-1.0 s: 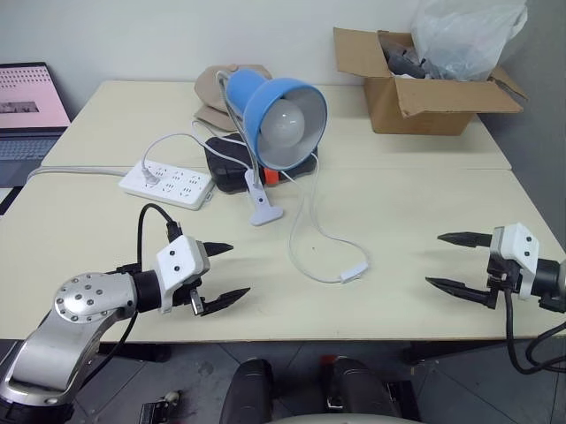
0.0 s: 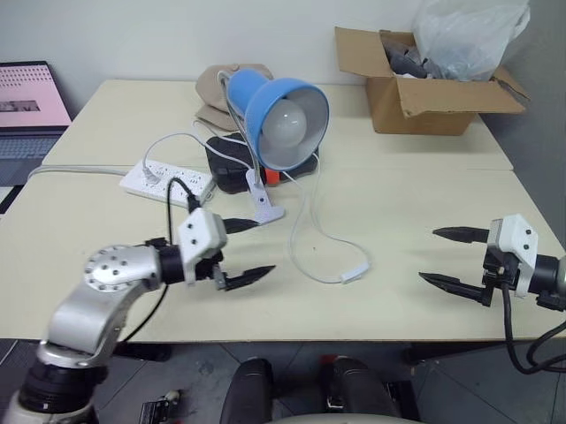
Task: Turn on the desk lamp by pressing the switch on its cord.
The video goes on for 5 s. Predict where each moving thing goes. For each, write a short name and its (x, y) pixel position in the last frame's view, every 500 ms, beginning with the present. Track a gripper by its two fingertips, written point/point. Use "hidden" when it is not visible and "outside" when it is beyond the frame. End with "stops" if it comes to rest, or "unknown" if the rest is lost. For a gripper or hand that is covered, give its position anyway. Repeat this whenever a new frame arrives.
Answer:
white inline cord switch: (356, 271) (356, 271) (356, 271) (356, 270) (350, 261) (309, 239) (301, 243) (306, 248) (308, 248) stops
left gripper: (259, 223)/(276, 266) (314, 253)/(330, 295) (339, 257)/(353, 295) (346, 259)/(356, 284) (340, 261)/(346, 270) (300, 239)/(305, 249) (291, 242)/(297, 254) (296, 246)/(302, 260) (298, 247)/(304, 259) stops
right gripper: (432, 232)/(418, 273) (441, 246)/(425, 290) (443, 252)/(427, 295) (440, 255)/(423, 298) (431, 249)/(414, 294) (386, 238)/(376, 286) (326, 225)/(319, 269) (305, 230)/(304, 271) (306, 232)/(307, 273) (308, 234)/(310, 269) (311, 245)/(312, 258)

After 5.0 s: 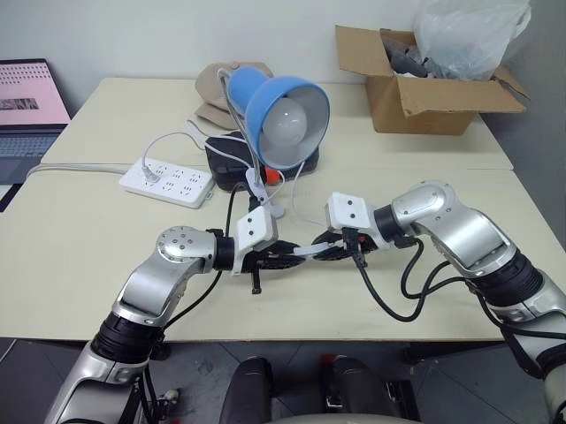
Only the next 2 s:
white inline cord switch: (311, 250) (310, 250) (310, 248) (317, 235) (315, 237)
left gripper: (301, 246)/(306, 259) (299, 247)/(305, 260) (300, 246)/(306, 257) (308, 233)/(312, 243) (302, 228)/(310, 254)
right gripper: (311, 245)/(312, 258) (310, 245)/(311, 258) (318, 214)/(324, 261) (363, 234)/(356, 281) (370, 227)/(359, 273)

